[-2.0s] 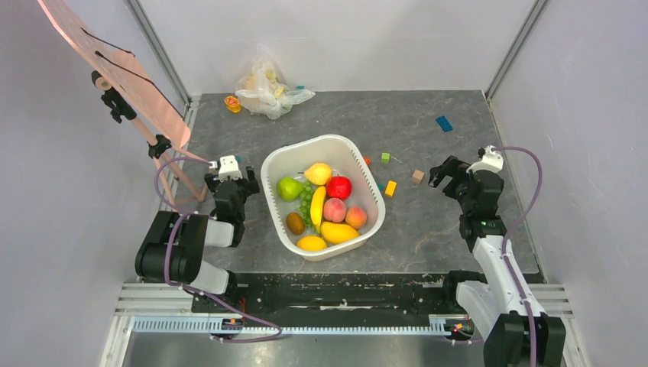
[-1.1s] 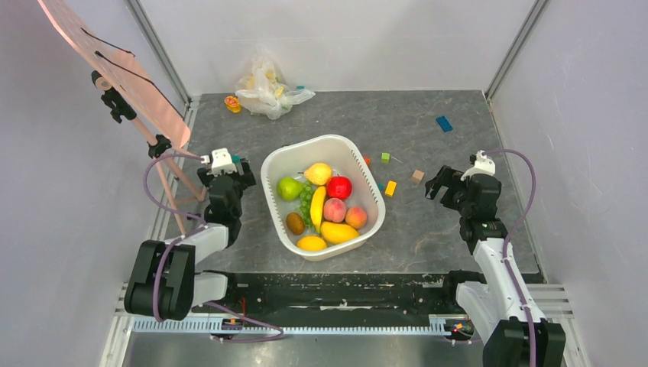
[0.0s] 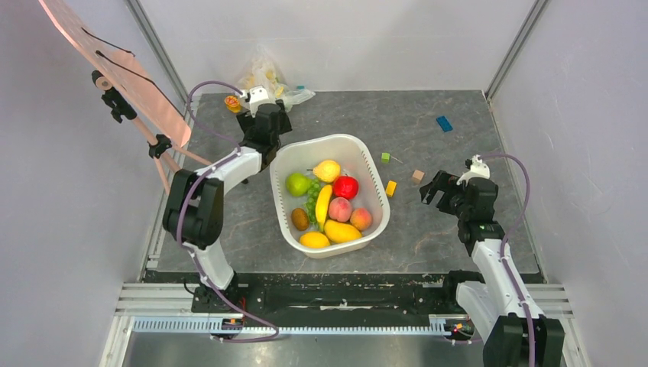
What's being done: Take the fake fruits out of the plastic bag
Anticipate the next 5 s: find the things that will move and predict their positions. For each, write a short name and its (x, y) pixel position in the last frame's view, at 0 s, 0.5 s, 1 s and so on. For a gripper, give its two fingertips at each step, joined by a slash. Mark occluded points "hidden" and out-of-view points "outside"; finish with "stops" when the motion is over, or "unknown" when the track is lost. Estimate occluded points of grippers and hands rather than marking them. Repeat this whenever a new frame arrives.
translucent printed plastic bag: (269, 89) (269, 89) (269, 88) (288, 89) (339, 78) (367, 96) (357, 162) (350, 199) (346, 202) stops
bumpy green fake fruit: hidden hidden hidden hidden (350, 94) (367, 116) (355, 185) hidden hidden hidden hidden
orange-yellow fake fruit: (251, 83) hidden hidden hidden (330, 98) (349, 115) hidden hidden (324, 196) stops
robot's left gripper: (255, 127)/(280, 119) (256, 110)/(276, 97) (262, 101)/(267, 97) (284, 100)/(284, 100) (331, 73)/(331, 73) (355, 100)/(355, 100) (343, 166)/(343, 166) (325, 193)/(339, 206) (307, 190)/(326, 207) (313, 201)/(326, 227) (319, 198)/(334, 223)
robot's right gripper: (421, 189)/(446, 196) (418, 188)/(442, 196) (417, 188)/(440, 196) (418, 188)/(441, 195) (421, 184)/(446, 191) (432, 164)/(462, 165) (417, 166)/(440, 147) (401, 180)/(418, 160) (363, 201)/(378, 182) (360, 202)/(364, 166) (355, 207)/(343, 174)

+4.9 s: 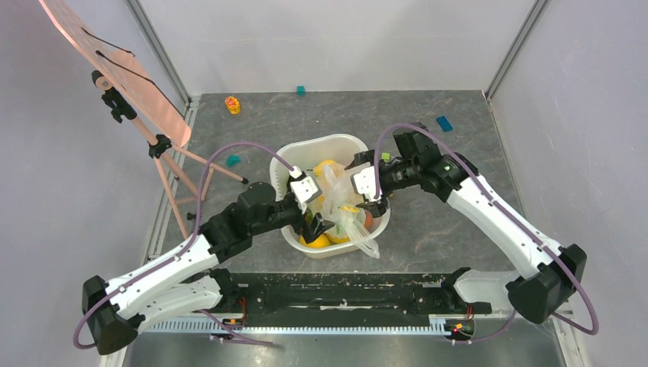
translucent printed plastic bag: (344, 204) (342, 205) (342, 203) (340, 200) (338, 195) (338, 194) (337, 195) (335, 196) (336, 194) (337, 187) (340, 186)
orange-yellow fake fruit: (324, 196) hidden hidden hidden (327, 182) (327, 185) (328, 185) (329, 184) (331, 182) (336, 185) (336, 183)
robot's left gripper: (319, 197)/(333, 223) (321, 200)/(336, 223) (326, 209)/(330, 215) (321, 205)/(321, 205) (303, 200)/(303, 200) (304, 205)/(304, 205) (308, 207)/(308, 207) (310, 207)/(310, 207) (305, 203)/(305, 203) (292, 200)/(293, 201) (295, 188)/(319, 205)
robot's right gripper: (355, 205)/(345, 171) (348, 216)/(335, 187) (338, 192)/(338, 191) (350, 178)/(350, 178) (376, 172)/(376, 172) (368, 189)/(388, 165) (360, 180)/(359, 147) (359, 195)/(353, 172) (361, 179)/(361, 179) (386, 163)/(386, 163) (383, 164)/(384, 164)

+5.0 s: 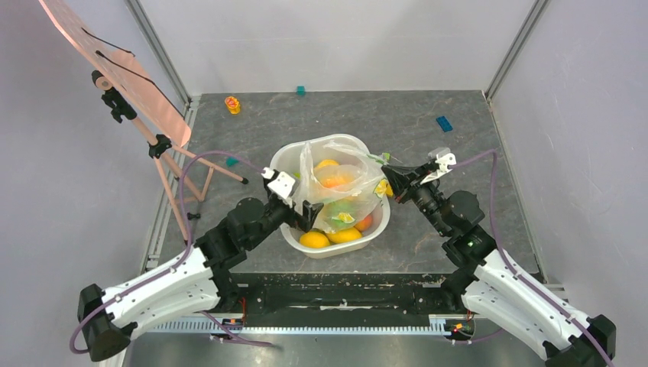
translucent printed plastic bag: (340, 186) (339, 184) (341, 186) (345, 187) (355, 156) (360, 134) (345, 141) (323, 177) (319, 217) (329, 224) (334, 229)
white basket of fake fruit: (329, 196) (329, 196) (329, 196) (329, 196) (329, 196) (329, 196) (333, 196) (371, 174) (401, 159) stops
bumpy green fake fruit: (340, 213) (334, 208) (333, 211) (335, 211) (339, 181) (343, 167) (332, 179) (312, 213) (307, 244) (313, 250) (319, 249)
orange-yellow fake fruit: (336, 182) (340, 190) (341, 186) (343, 186) (341, 162) (339, 147) (323, 157) (303, 191) (299, 229) (309, 234) (326, 227)
robot's left gripper: (298, 185)/(322, 203) (288, 167)/(314, 178) (306, 178)/(325, 189) (322, 191)/(322, 191) (341, 145)/(341, 145) (342, 109)/(342, 109) (315, 127)/(315, 127) (297, 166)/(297, 166) (294, 211)/(294, 211) (308, 216)/(308, 216) (321, 224)/(321, 224)
robot's right gripper: (383, 165)/(383, 165) (383, 170)/(383, 170) (382, 173)/(382, 173) (382, 175)/(382, 175) (388, 179)/(406, 169) (386, 187)/(406, 180) (376, 191)/(380, 190) (419, 178)/(423, 179) (440, 170)/(457, 176) (411, 155)/(429, 150) (365, 198)/(366, 195)

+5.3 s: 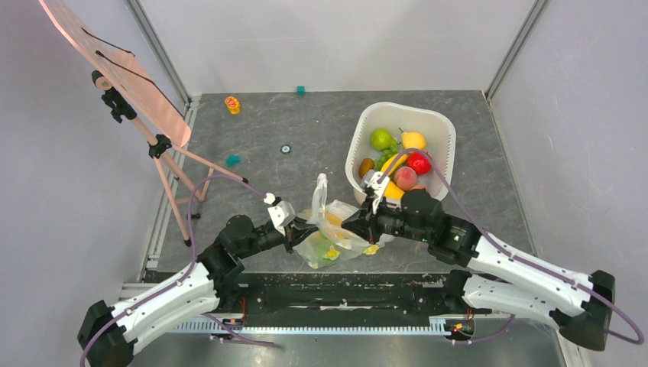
robot's left gripper: (320, 225)/(320, 225) (320, 227)/(320, 227) (318, 224)/(322, 231) (317, 229)/(321, 238) (288, 212)/(309, 218) (302, 207)/(302, 207) (336, 217)/(336, 217) (350, 223)/(350, 223) (325, 240)/(325, 240) (309, 263)/(309, 263) (307, 265)/(307, 265)
robot's right gripper: (342, 223)/(342, 222) (340, 226)/(340, 226) (336, 242)/(337, 241) (333, 241)/(334, 240) (339, 237)/(339, 237) (337, 235)/(337, 235) (336, 234)/(336, 234) (338, 233)/(338, 233) (340, 236)/(340, 236) (340, 238)/(341, 238) (322, 258)/(333, 248)

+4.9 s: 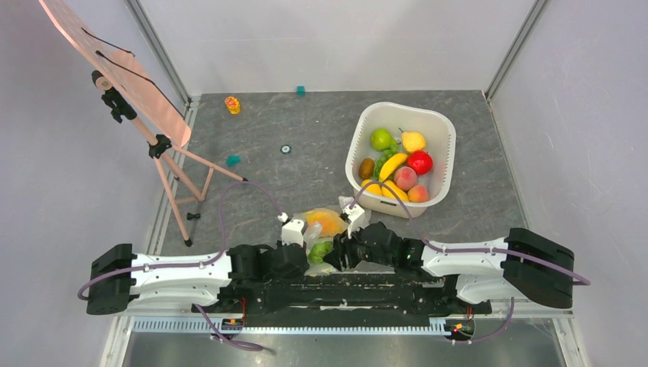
bumpy green fake fruit: (321, 252) (320, 251) (320, 250) (320, 249) (324, 247) (340, 223) (371, 165) (376, 151) stops
robot's right gripper: (323, 257)/(333, 248) (310, 251)/(331, 239) (309, 249)/(329, 239) (312, 250)/(329, 240) (317, 254)/(333, 242) (324, 238)/(339, 224) (366, 166)/(387, 161) (367, 153)/(388, 149) (365, 152)/(385, 147) (367, 147)/(393, 139) (376, 149)/(402, 139)

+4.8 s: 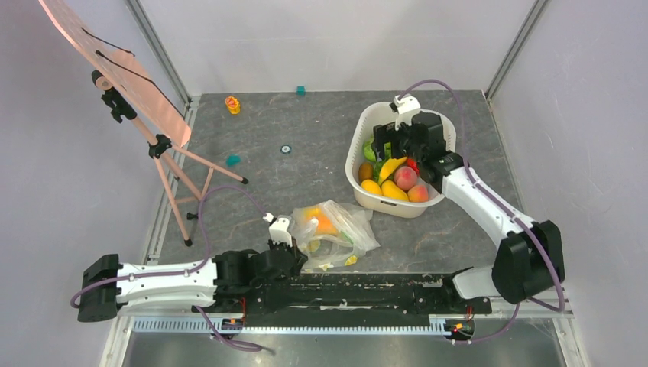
translucent printed plastic bag: (332, 235) (332, 235) (332, 235) (332, 235) (332, 235) (332, 234) (331, 232) (329, 225) (328, 222) (327, 220) (321, 217)
orange-yellow fake fruit: (320, 220) (320, 220) (320, 220) (320, 220) (319, 218) (319, 216) (320, 212) (322, 205) (324, 201) (324, 198) (320, 196)
robot's right gripper: (373, 145)/(399, 135) (375, 155)/(402, 145) (339, 202)/(355, 189) (326, 258)/(331, 250) (323, 255)/(324, 252) (322, 248)/(325, 244) (314, 235)/(321, 227) (311, 233)/(326, 213) (312, 227)/(328, 206) (317, 224)/(333, 203) (317, 220)/(332, 198)

